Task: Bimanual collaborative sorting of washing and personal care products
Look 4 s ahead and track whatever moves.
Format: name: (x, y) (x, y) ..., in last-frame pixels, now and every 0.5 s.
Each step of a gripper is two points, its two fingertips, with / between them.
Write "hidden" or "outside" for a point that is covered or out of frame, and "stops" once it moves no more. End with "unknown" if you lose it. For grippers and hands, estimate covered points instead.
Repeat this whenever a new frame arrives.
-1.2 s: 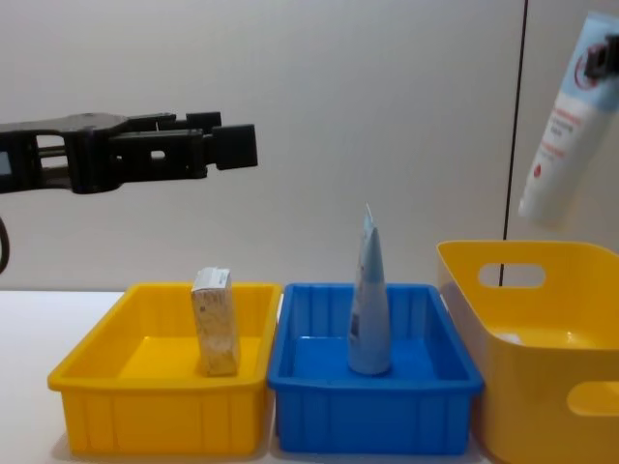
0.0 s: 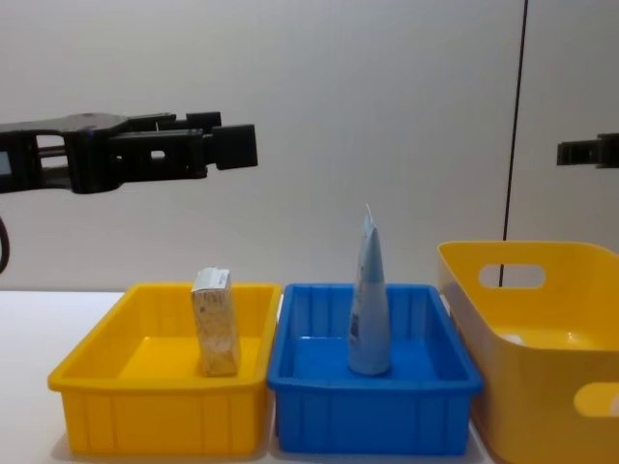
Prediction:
white and blue tube with red logo: (613, 403) (604, 402) (596, 400) stops
right gripper: (602, 151)/(559, 154) (584, 149)/(529, 152) (567, 147)/(499, 151) (502, 162)/(459, 165) (437, 178)/(419, 179) (371, 193)/(379, 192) (365, 198)/(373, 197) (359, 203)/(367, 201) (356, 206)/(364, 204)

